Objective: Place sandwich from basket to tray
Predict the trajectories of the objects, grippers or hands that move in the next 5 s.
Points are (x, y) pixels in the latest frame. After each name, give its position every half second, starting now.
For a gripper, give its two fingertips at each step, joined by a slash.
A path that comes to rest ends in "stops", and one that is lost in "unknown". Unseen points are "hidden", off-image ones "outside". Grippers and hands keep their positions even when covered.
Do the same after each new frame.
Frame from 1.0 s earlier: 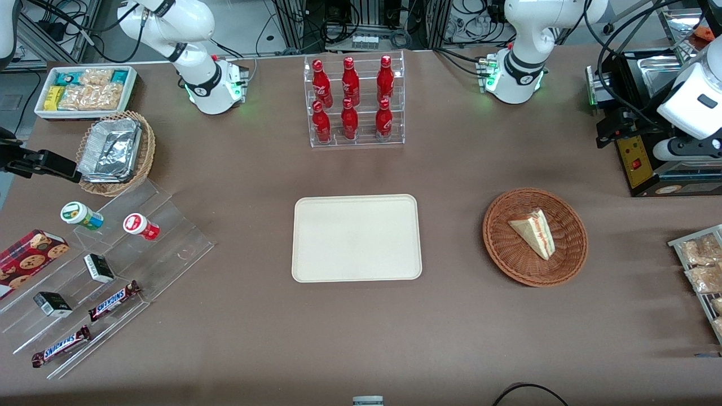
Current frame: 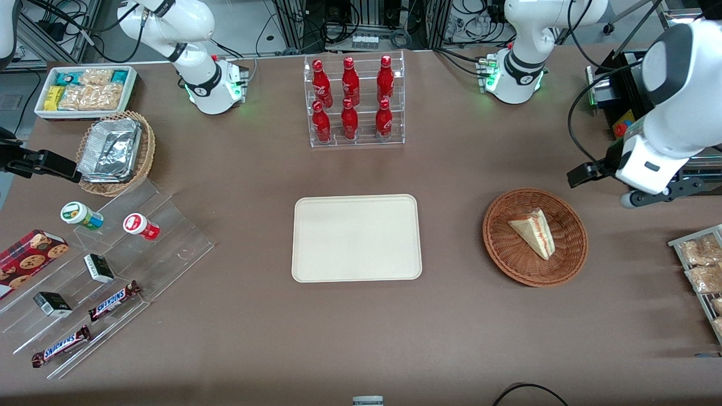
triangular sandwich: (534, 232) (534, 232) (534, 232) (534, 232) (534, 232) (534, 232) (534, 232) (533, 227) (496, 223) (432, 222) (386, 227)
robot gripper: (630, 197)/(654, 195) (602, 207)/(625, 202) (591, 212)/(611, 204) (572, 223)/(591, 214) (554, 234)/(571, 224) (544, 238)/(559, 228) (538, 236)/(553, 228) (533, 232)/(549, 226) (489, 227)/(506, 224) (424, 227)/(441, 224) (377, 231)/(394, 231)

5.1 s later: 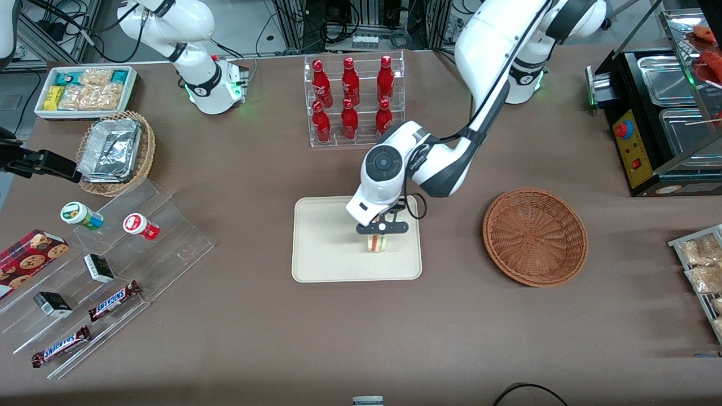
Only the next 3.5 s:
robot gripper: (368, 232)/(385, 232) (369, 241)/(386, 241) (369, 242)/(386, 242) (367, 242)/(388, 242) (366, 241)/(390, 241) (404, 246)/(430, 244) (468, 240)/(494, 237) (534, 232)/(561, 229)

